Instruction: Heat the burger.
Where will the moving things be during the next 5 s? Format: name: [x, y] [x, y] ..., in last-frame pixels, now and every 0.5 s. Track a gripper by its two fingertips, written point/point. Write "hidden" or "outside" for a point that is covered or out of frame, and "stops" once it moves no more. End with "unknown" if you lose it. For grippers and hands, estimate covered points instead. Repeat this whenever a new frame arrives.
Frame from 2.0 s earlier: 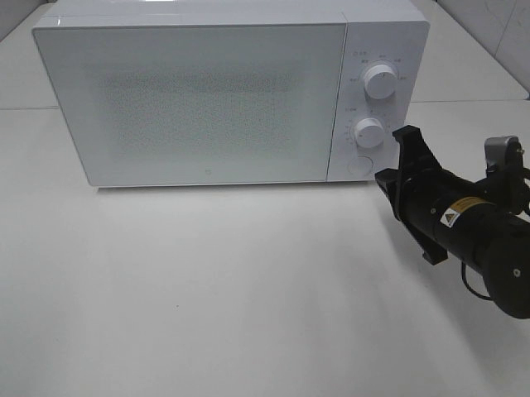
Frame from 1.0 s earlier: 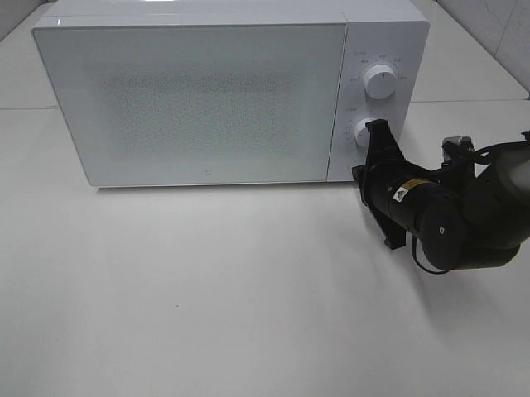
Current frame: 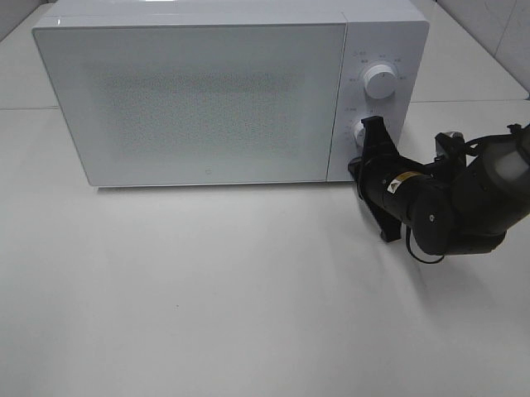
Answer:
white microwave door: [201, 106] [201, 106] [176, 149] [126, 179] [119, 182] [113, 185] stops
right gripper: [350, 164]/[352, 170] [350, 162]/[352, 168] [350, 162]/[352, 168] [350, 162]/[352, 168] [347, 165]/[349, 171] [344, 169]/[346, 175] [359, 172]/[359, 177] [373, 175]/[373, 180] [364, 237]/[369, 257] [384, 233]/[359, 266] [329, 190]/[311, 230]

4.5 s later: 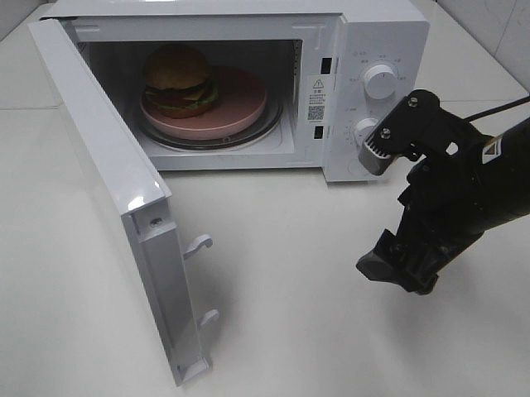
right gripper: [384, 233]/[359, 266] [329, 190]/[311, 230] [274, 146]/[263, 194] [229, 111]/[224, 164] [221, 107]/[217, 160] [216, 104]/[213, 157] [215, 102]/[211, 155] [213, 101]/[210, 153] [211, 100]/[208, 151] stops

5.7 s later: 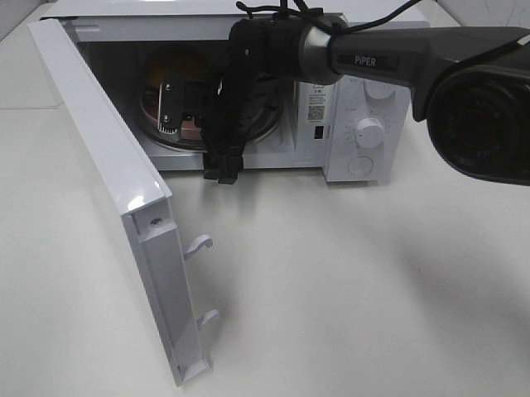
pink plate: [204, 103] [204, 103] [204, 103] [206, 104] [210, 106] [221, 110] [227, 113] [225, 112] [228, 113] [231, 115] [234, 117]
burger: [180, 81] [180, 81] [180, 81] [183, 82] [188, 84] [198, 88] [204, 91] [201, 88] stops
right gripper: [211, 105]/[209, 156] [211, 106]/[208, 155] [211, 107]/[208, 154] [212, 119]/[211, 142] [215, 127]/[215, 136] [224, 132]/[224, 140] [232, 136]/[232, 144] [234, 136]/[234, 144] [243, 140]/[243, 149] [253, 145]/[253, 154] [263, 150]/[263, 159]

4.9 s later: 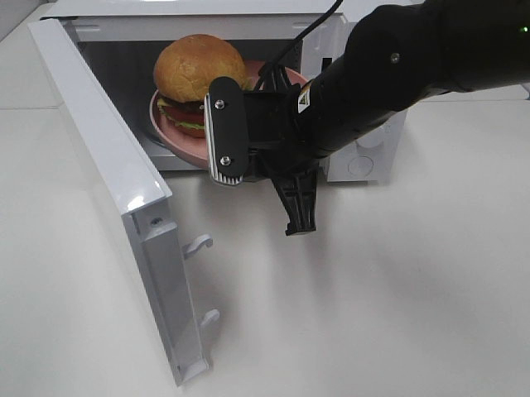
pink plate: [233, 117] [239, 119] [245, 122] [266, 127] [319, 149] [359, 172] [434, 161] [503, 145] hidden hidden hidden
burger: [202, 87] [207, 87] [212, 87] [229, 87] [279, 103] [321, 122] [404, 108] [493, 94] hidden hidden hidden
right gripper: [261, 149]/[261, 158] [271, 154]/[271, 164] [281, 159]/[281, 169] [304, 167]/[304, 178] [363, 200]/[363, 212] [397, 229]/[396, 244] [467, 216]/[464, 233] [516, 194]/[515, 211] outside outside outside

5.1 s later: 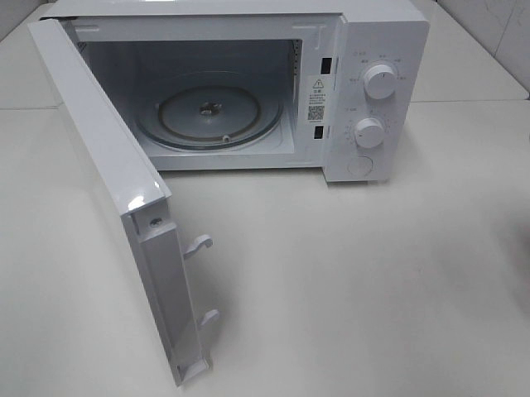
right gripper: outside [528, 237]/[528, 252] [528, 251]/[528, 266] [528, 245]/[520, 279] [528, 228]/[499, 277] [528, 212]/[498, 257] [528, 194]/[522, 233] outside outside outside outside

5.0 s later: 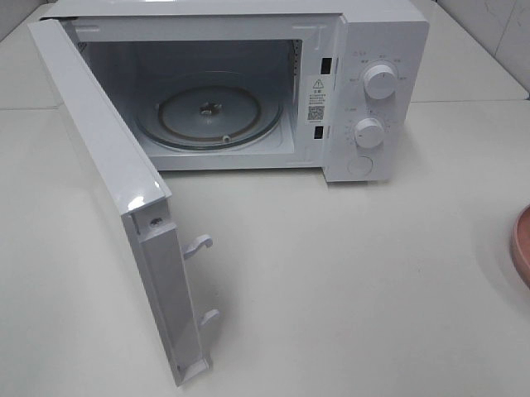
white microwave door: [113, 185] [113, 185] [113, 185] [113, 185] [113, 185] [113, 185] [113, 185] [113, 185] [114, 185] [137, 170] [172, 145]
left gripper: outside outside outside outside outside outside outside [41, 118]/[43, 128] [62, 132]/[65, 142] [82, 131]/[85, 141] [101, 120]/[103, 130]

